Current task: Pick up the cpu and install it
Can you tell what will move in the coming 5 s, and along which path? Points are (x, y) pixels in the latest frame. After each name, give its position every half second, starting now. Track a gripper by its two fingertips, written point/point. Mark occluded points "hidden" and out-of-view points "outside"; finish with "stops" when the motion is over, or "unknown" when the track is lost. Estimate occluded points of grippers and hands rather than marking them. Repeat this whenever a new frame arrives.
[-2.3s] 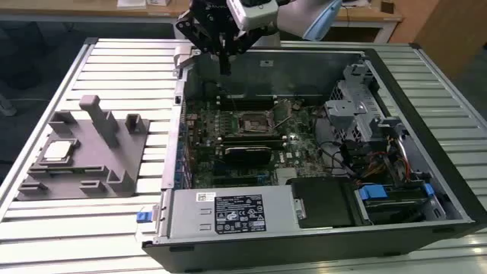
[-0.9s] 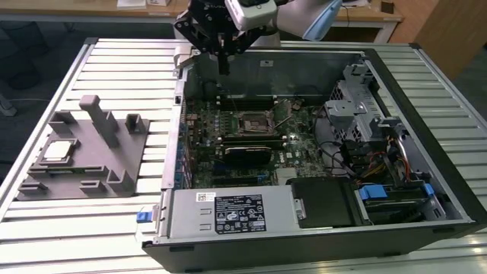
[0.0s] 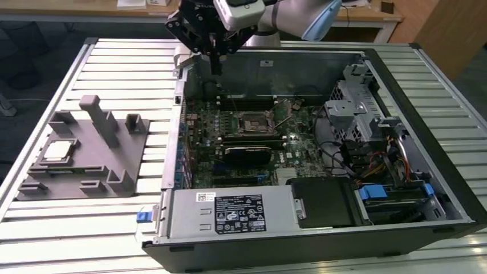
gripper: (216, 71)/(215, 71) (212, 71)/(211, 71) (209, 71)/(209, 71) (207, 71)/(207, 71) (205, 71)/(204, 71) (200, 71)/(200, 71) (196, 71)/(196, 71) (192, 71)/(192, 71) (187, 71)/(187, 71) (182, 71)/(181, 71) (177, 71)/(177, 71)

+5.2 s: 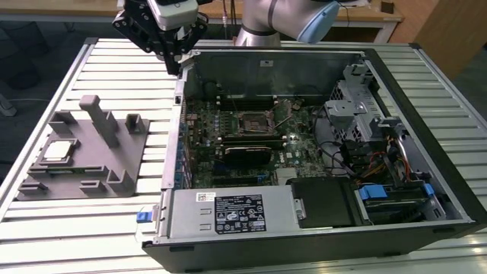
gripper: (175, 71)/(175, 71) (170, 71)/(170, 71) (166, 71)/(165, 71) (161, 71)/(161, 71) (157, 71)/(157, 71) (153, 71)/(153, 71) (149, 71)/(149, 71) (147, 71)/(147, 71) (145, 71)/(144, 71) (141, 71)/(141, 71) (137, 71)/(137, 71)

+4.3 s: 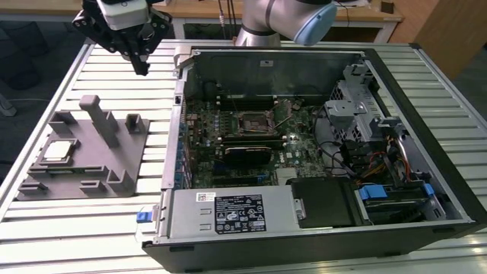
gripper: (143, 71)/(142, 71) (139, 71)/(138, 71) (134, 71)/(134, 71) (129, 71)/(129, 71) (124, 71)/(124, 71) (119, 71)/(118, 71) (113, 71)/(113, 71) (107, 71)/(107, 71) (101, 71)/(100, 71) (95, 71)/(94, 71) (88, 71)/(88, 71)

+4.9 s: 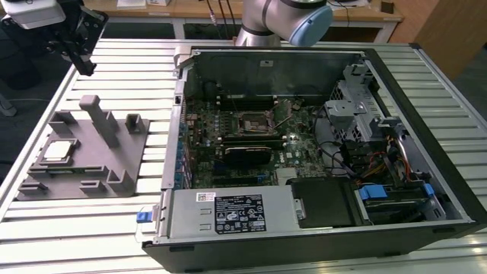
gripper: (89, 71)/(89, 71) (83, 71)/(82, 71) (76, 71)/(76, 71) (69, 71)/(69, 71) (63, 71)/(63, 71) (59, 71)/(58, 71) (53, 72)/(53, 72) (49, 73)/(49, 73) (47, 77)/(47, 77) (45, 80)/(45, 80) (43, 83)/(42, 83)

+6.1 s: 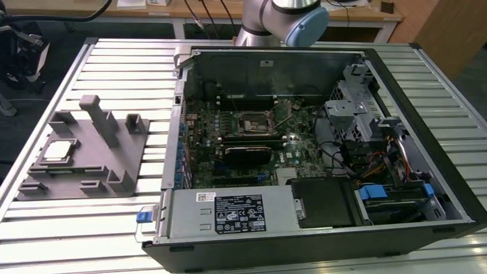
gripper: (39, 90)/(39, 90) (37, 94)/(37, 94) (35, 98)/(35, 98) (34, 102)/(33, 102) (33, 106)/(33, 106) (35, 109)/(35, 109) (37, 113)/(37, 113) (38, 118)/(37, 118) (40, 122)/(39, 122) (41, 126)/(40, 126) (41, 129)/(40, 129)

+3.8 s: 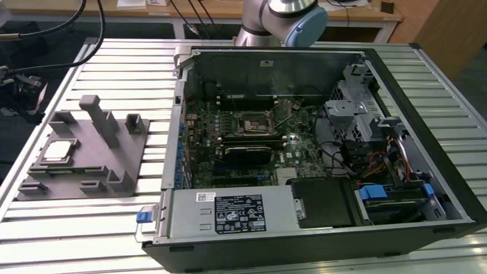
gripper: (39, 120)/(39, 120) (40, 124)/(40, 124) (40, 128)/(40, 128) (42, 131)/(41, 131) (44, 134)/(43, 134) (46, 136)/(46, 136) (47, 137)/(47, 137) (47, 137)/(47, 137) (47, 137)/(47, 137) (48, 139)/(48, 139) (50, 141)/(49, 141)

